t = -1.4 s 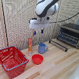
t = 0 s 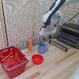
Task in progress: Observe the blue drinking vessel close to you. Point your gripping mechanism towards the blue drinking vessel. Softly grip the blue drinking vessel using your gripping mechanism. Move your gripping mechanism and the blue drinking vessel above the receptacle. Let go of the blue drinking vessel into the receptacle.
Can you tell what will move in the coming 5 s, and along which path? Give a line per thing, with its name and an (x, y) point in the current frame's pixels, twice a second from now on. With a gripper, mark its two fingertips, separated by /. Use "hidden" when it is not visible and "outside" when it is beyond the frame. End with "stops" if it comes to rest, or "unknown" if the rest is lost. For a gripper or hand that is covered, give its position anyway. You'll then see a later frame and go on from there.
blue mug: (42, 48) (42, 48) (42, 48) (43, 48) (44, 47) (44, 38) (41, 30) (35, 25) (26, 27) (17, 36) (8, 50)
gripper: (50, 38)/(45, 40) (49, 44)/(44, 46) (48, 47)/(43, 48) (47, 47)/(45, 47) (47, 45)/(46, 45) (48, 37)/(48, 37) (45, 28)/(44, 29) (38, 23)/(38, 23) (30, 24)/(30, 24) (20, 32)/(19, 32) (10, 48)/(10, 48)

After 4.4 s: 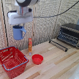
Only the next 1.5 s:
blue mug: (19, 33) (9, 47) (8, 62) (10, 63)
gripper: (22, 30)/(22, 30) (12, 44)/(11, 44) (11, 59)/(10, 59) (12, 59)/(11, 59)

